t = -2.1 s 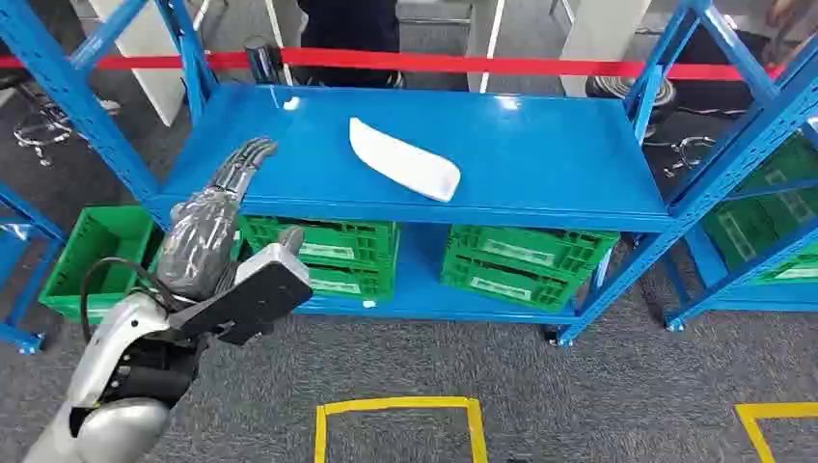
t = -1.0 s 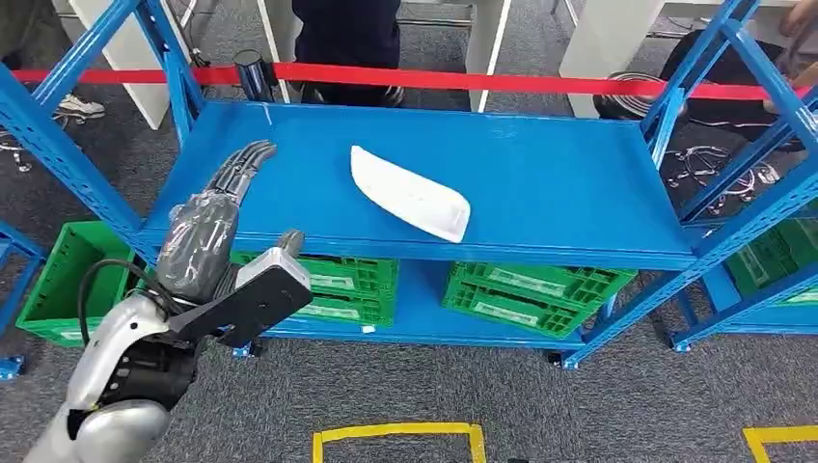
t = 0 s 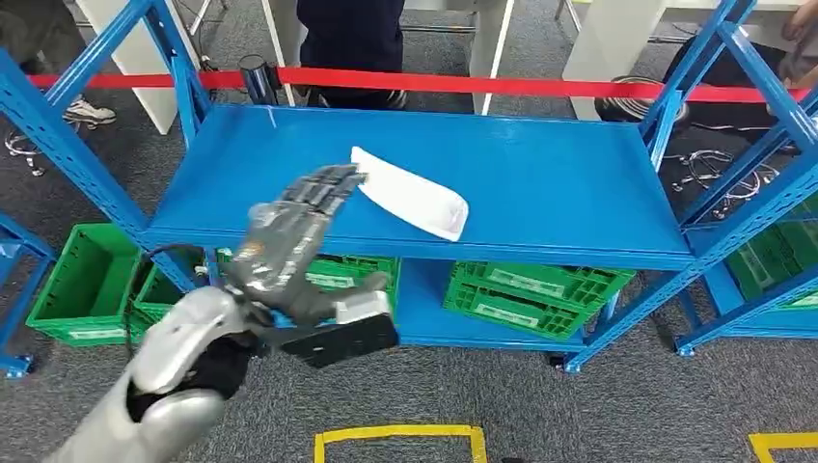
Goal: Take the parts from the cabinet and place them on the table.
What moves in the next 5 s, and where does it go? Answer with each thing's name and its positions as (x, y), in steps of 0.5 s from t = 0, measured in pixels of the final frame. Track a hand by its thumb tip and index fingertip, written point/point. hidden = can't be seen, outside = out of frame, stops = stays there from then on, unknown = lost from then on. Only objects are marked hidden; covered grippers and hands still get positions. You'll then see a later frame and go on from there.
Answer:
white curved plastic shell: (409, 194) (410, 194) (406, 194) (405, 194) (401, 194) (400, 194) (395, 196) (384, 204) (373, 212) (369, 224) (394, 251)
left robot hand: (381, 276)/(366, 176) (423, 292)/(430, 200) (418, 283)/(433, 195) (440, 253)/(441, 167) (463, 200)/(432, 118) (410, 168)/(399, 97) (311, 187)/(320, 97) (289, 199)/(300, 98) (266, 211)/(281, 99) (249, 221)/(266, 99) (256, 219)/(270, 96)

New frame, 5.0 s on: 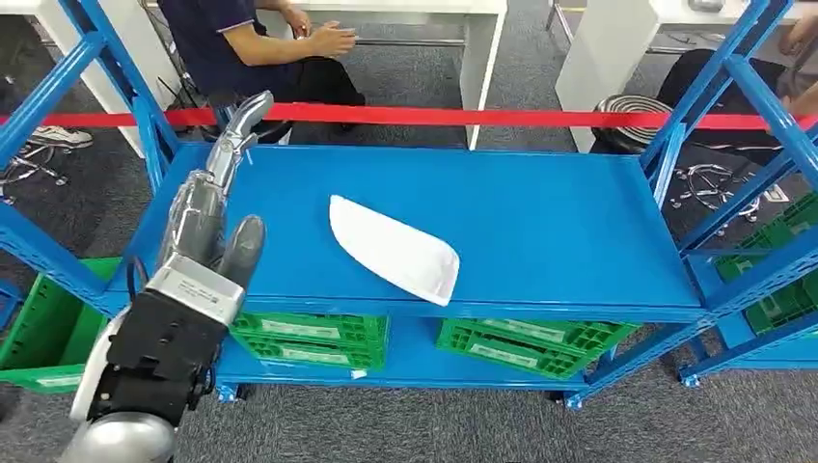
left robot hand: (256, 219)/(270, 96) (302, 234)/(294, 119) (394, 303)/(386, 202) (428, 320)/(433, 236) (406, 301)/(417, 231) (405, 302)/(421, 236) (414, 306)/(433, 241) (414, 307)/(435, 246) (409, 306)/(428, 250) (405, 304)/(425, 254) (413, 293)/(432, 260)

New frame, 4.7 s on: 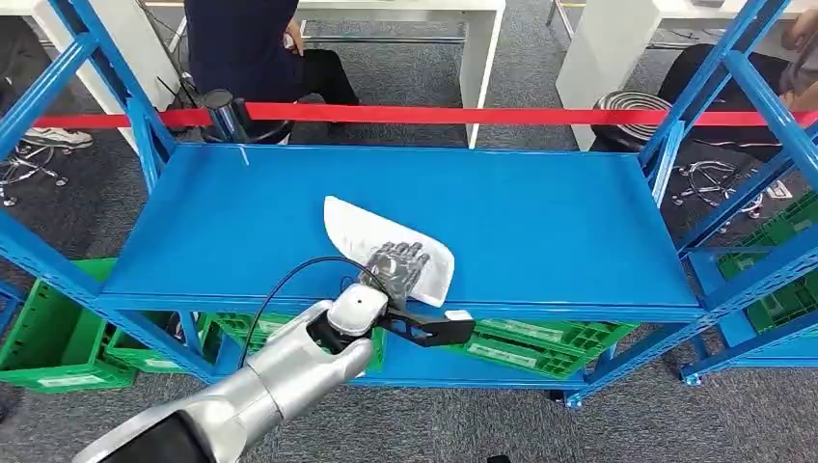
white curved plastic shell: (389, 251) (383, 252) (378, 257) (428, 211) (360, 179) (300, 157) (304, 178) (307, 199) (308, 212) (306, 216) (304, 219)
left robot hand: (408, 303)/(428, 256) (417, 287)/(435, 262) (421, 279)/(436, 256) (465, 225)/(458, 189) (375, 207)/(340, 176) (297, 200)/(243, 173) (295, 220)/(242, 188) (293, 240)/(241, 204) (291, 253)/(239, 215) (288, 256)/(237, 217) (286, 258)/(235, 220)

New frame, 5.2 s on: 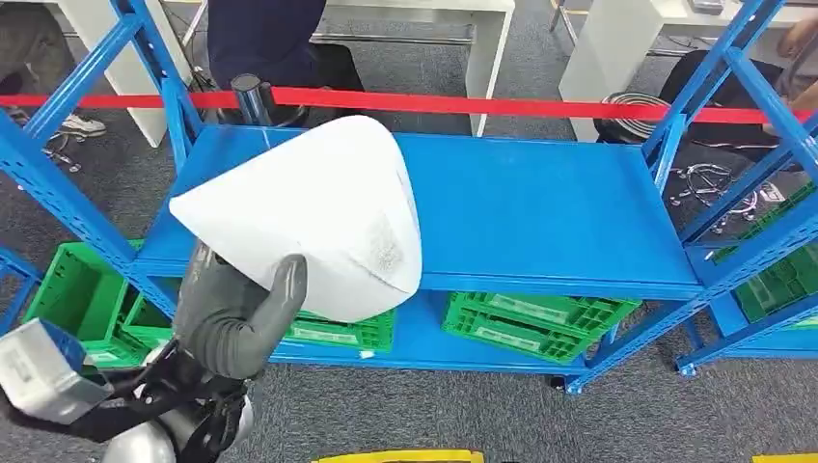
white curved plastic shell: (312, 219) (313, 221) (313, 224) (321, 226) (317, 240) (303, 241) (273, 238) (249, 241) (232, 236) (215, 231) (217, 226)
left robot hand: (295, 257)/(243, 220) (297, 261)/(244, 222) (296, 263)/(244, 225) (305, 266)/(253, 228) (305, 271)/(253, 235) (288, 276)/(236, 239) (248, 273)/(200, 240) (225, 272)/(178, 242) (212, 271)/(164, 240) (199, 270)/(150, 239) (199, 266)/(150, 235)

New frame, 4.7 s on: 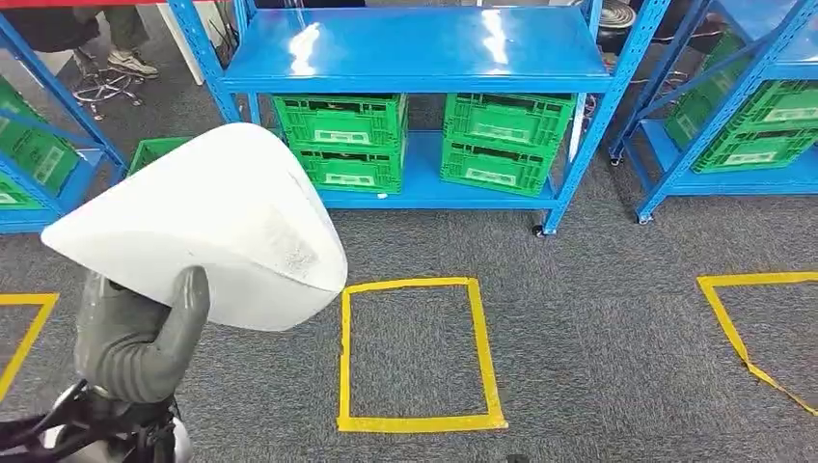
white curved plastic shell: (208, 229) (222, 223) (223, 225) (224, 228) (221, 231) (216, 233) (219, 231) (209, 233) (195, 243) (182, 254) (182, 248)
left robot hand: (194, 270)/(144, 238) (203, 263)/(155, 232) (202, 265)/(154, 234) (203, 267)/(155, 236) (200, 269)/(152, 238) (196, 271)/(148, 240) (199, 269)/(150, 238) (188, 270)/(140, 240) (174, 279)/(126, 249) (160, 290)/(112, 261) (161, 286)/(112, 257)

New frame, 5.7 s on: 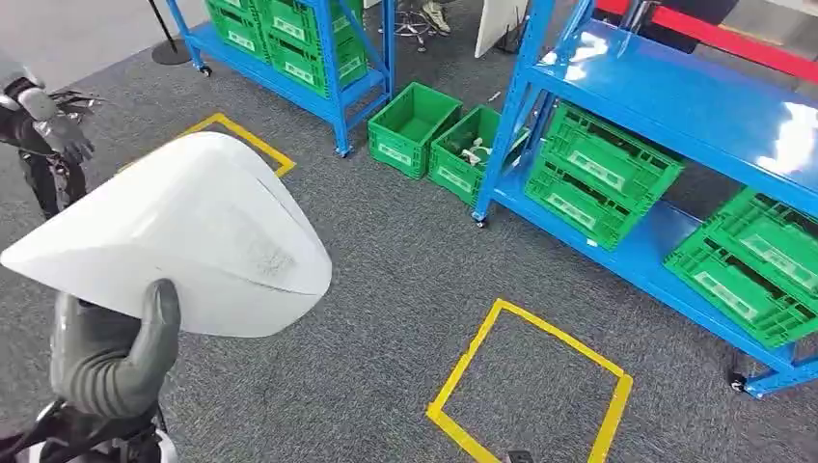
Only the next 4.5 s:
white curved plastic shell: (182, 238) (192, 247) (192, 248) (190, 237) (192, 223) (199, 217) (197, 219) (196, 222) (191, 224) (200, 218)
left robot hand: (162, 281)/(111, 251) (171, 286)/(122, 257) (168, 287)/(121, 258) (167, 278)/(119, 248) (171, 263)/(123, 234) (179, 256)/(130, 226) (176, 258)/(128, 228) (175, 261)/(126, 231) (171, 265)/(122, 235) (181, 258)/(132, 228)

